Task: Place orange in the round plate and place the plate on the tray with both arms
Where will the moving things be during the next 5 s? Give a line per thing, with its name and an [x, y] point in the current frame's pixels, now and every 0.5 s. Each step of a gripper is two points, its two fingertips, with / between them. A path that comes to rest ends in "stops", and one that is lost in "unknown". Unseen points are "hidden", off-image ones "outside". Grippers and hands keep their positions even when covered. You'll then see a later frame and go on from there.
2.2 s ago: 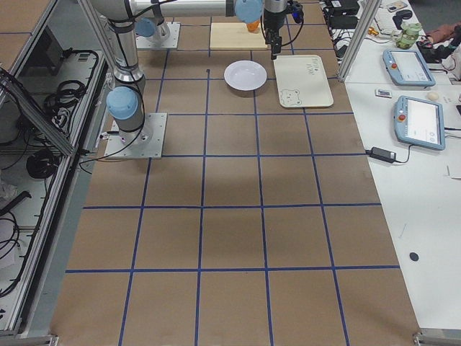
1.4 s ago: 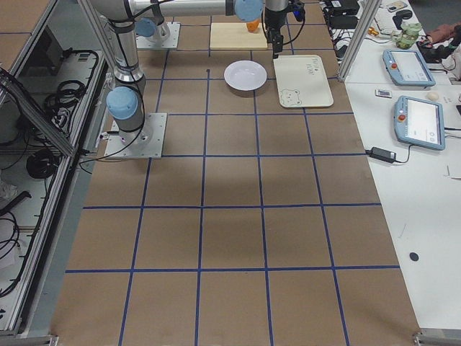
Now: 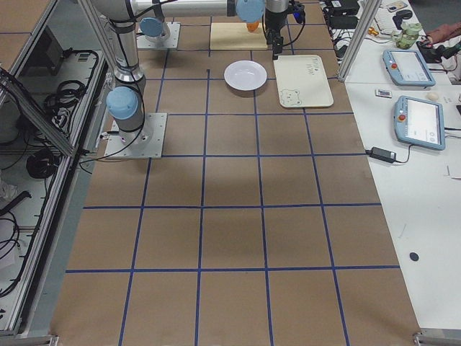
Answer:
orange: [252, 25] [252, 25] [254, 26] [256, 26] [255, 34] [250, 54] [245, 65] [242, 72] [243, 73] [243, 73] hidden
robot's left gripper: [253, 7]/[253, 18] [253, 15]/[251, 25] [251, 21]/[248, 29] [253, 22]/[251, 29] [251, 33]/[251, 40] [244, 54]/[247, 62] [238, 67]/[241, 76] [241, 63]/[246, 74] [251, 28]/[255, 37] outside/[255, 5] outside
robot's right gripper: [269, 46]/[275, 60] [269, 46]/[274, 60] [269, 47]/[274, 61] [269, 45]/[274, 59] [268, 47]/[273, 61] [269, 48]/[273, 62] [269, 48]/[274, 62] [266, 51]/[269, 67] [256, 59]/[257, 77] [246, 72]/[246, 90] [246, 76]/[244, 93]

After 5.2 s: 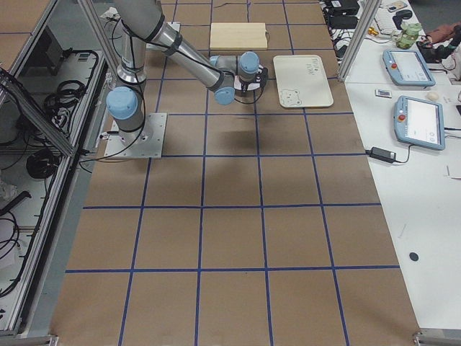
white round plate: [245, 75] [245, 75] [245, 75] [246, 75] [248, 74] [250, 73] [268, 68] [284, 66] [296, 71] [304, 75] [305, 76]
robot's right gripper: [245, 75]/[242, 92] [244, 76]/[241, 92] [244, 77]/[241, 93] [244, 80]/[241, 94] [244, 87]/[242, 91] [247, 86]/[247, 87] [263, 78]/[263, 79] [291, 77]/[290, 78] [300, 83]/[300, 84] [304, 84]/[302, 91] [310, 80]/[308, 96]

